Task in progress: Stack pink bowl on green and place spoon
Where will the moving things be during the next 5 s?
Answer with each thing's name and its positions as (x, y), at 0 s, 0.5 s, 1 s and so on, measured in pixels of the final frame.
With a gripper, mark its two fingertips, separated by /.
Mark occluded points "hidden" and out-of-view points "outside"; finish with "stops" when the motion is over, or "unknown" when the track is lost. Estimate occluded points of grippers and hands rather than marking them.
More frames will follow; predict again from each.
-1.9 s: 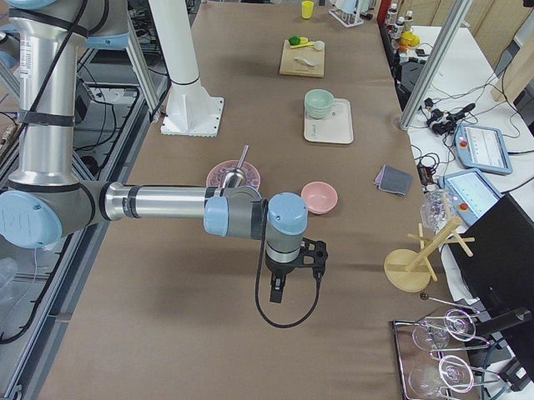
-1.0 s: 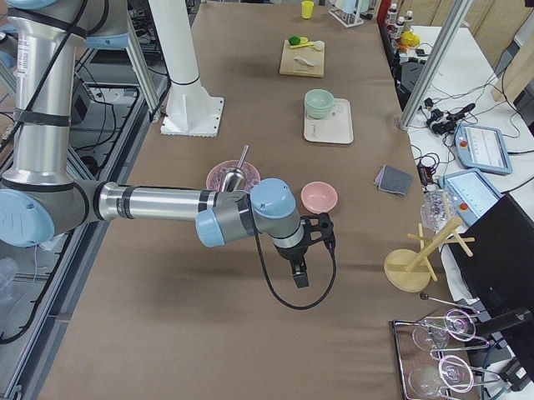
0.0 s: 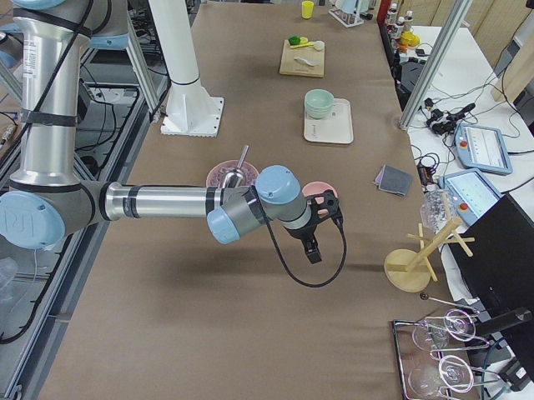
small pink bowl: (319, 198) (319, 198) (319, 198) (319, 198) (319, 198) (319, 192) (327, 166) (332, 131) (325, 107) (321, 94) (319, 93)
robot's left gripper: outside (324, 5)/(317, 12) (326, 8)/(318, 15) stops
robot's right gripper: (310, 229)/(318, 257) (313, 210)/(319, 234) (314, 200)/(316, 221) (316, 203)/(317, 218) (316, 211)/(317, 216) (317, 208)/(317, 209) (326, 183)/(326, 184) (336, 136)/(336, 137) (325, 112)/(325, 113) (321, 100)/(321, 101) (316, 100)/(316, 101)

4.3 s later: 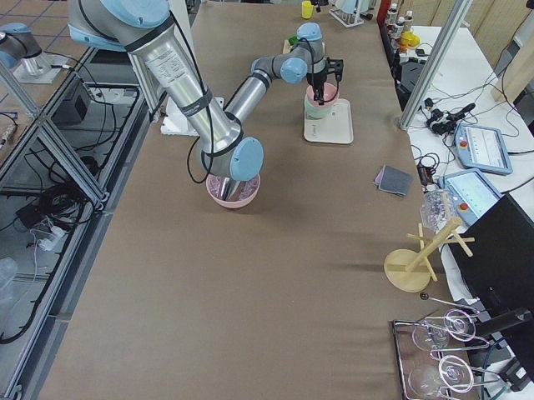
robot's left gripper: (324, 10)/(317, 16) (324, 10)/(317, 16) (324, 10)/(317, 16) (324, 10)/(317, 16) (324, 10)/(317, 16) (324, 10)/(317, 16) (324, 10)/(317, 16) (324, 10)/(317, 16) (324, 10)/(317, 16) (325, 11)/(319, 17) (324, 28)/(319, 34)
robot's right gripper: (321, 104)/(321, 105) (318, 100)/(318, 101) (317, 100)/(317, 101) (320, 103)/(319, 103) (319, 104)/(319, 104) (319, 104)/(318, 104) (319, 104)/(319, 105) (319, 104)/(318, 105) (319, 102)/(319, 105) (325, 97)/(322, 110) (332, 116)/(333, 131)

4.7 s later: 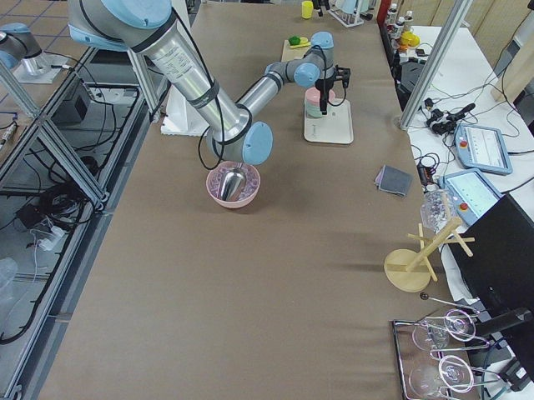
white spoon: hidden hidden (306, 62) (306, 62) (306, 62) (306, 62) (306, 62) (306, 62) (311, 62) (318, 62) (318, 72)
robot's left gripper: (326, 14)/(319, 20) (323, 37)/(317, 43) (318, 49)/(311, 56) (311, 55)/(305, 61) (306, 55)/(300, 60) (302, 60)/(299, 63) (300, 63)/(296, 65) (299, 64)/(297, 66) (301, 65)/(299, 66) (307, 65)/(306, 66) (307, 71)/(306, 72)
robot's right gripper: (326, 100)/(324, 115) (335, 124)/(337, 140) (342, 153)/(349, 171) (336, 199)/(340, 222) (325, 224)/(325, 249) (318, 238)/(317, 264) (317, 238)/(316, 264) (318, 238)/(317, 264) (317, 239)/(317, 265) (309, 247)/(308, 273) (303, 250)/(302, 276)

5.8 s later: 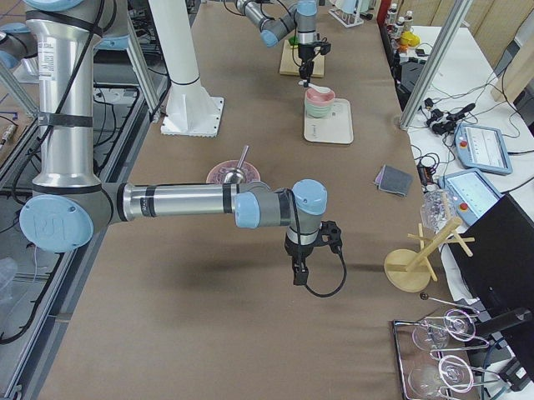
robot's left gripper: (306, 89)/(305, 90) (311, 93)/(310, 95) (311, 93)/(310, 95) (313, 88)/(308, 92) (324, 57)/(318, 62) (327, 28)/(321, 34) (321, 13)/(314, 19) (310, 10)/(305, 16) (304, 8)/(300, 13) (304, 1)/(301, 7) outside/(298, 0)
robot's right gripper: (292, 256)/(297, 282) (291, 257)/(297, 283) (291, 257)/(296, 283) (290, 257)/(295, 284) (287, 261)/(289, 289) (285, 263)/(287, 291) stops

